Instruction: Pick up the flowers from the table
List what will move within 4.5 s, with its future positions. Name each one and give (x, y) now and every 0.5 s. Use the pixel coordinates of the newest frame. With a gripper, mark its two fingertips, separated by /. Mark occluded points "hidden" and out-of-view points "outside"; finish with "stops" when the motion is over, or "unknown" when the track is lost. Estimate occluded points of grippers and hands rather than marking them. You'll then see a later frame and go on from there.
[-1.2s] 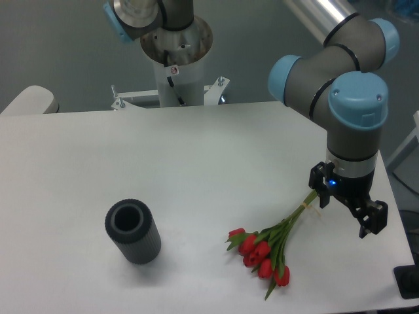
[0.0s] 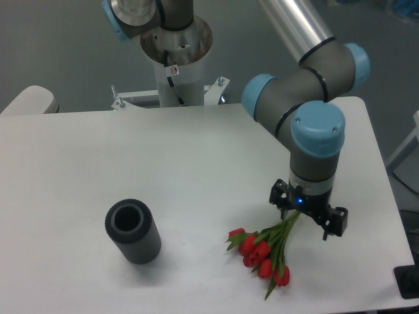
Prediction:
red tulip bouquet: (274, 239) (274, 239) (274, 239) (274, 239) (273, 239) (273, 239) (272, 238) (257, 246) (242, 254) (230, 260)
gripper: (324, 236)/(285, 217) (313, 228)/(277, 211) (302, 228)/(269, 210) (301, 233)/(269, 215) (298, 233)/(267, 215) (294, 236)/(264, 218) (287, 235)/(274, 228) (287, 236)/(278, 231) (279, 255)/(270, 249) (243, 256)/(233, 250)

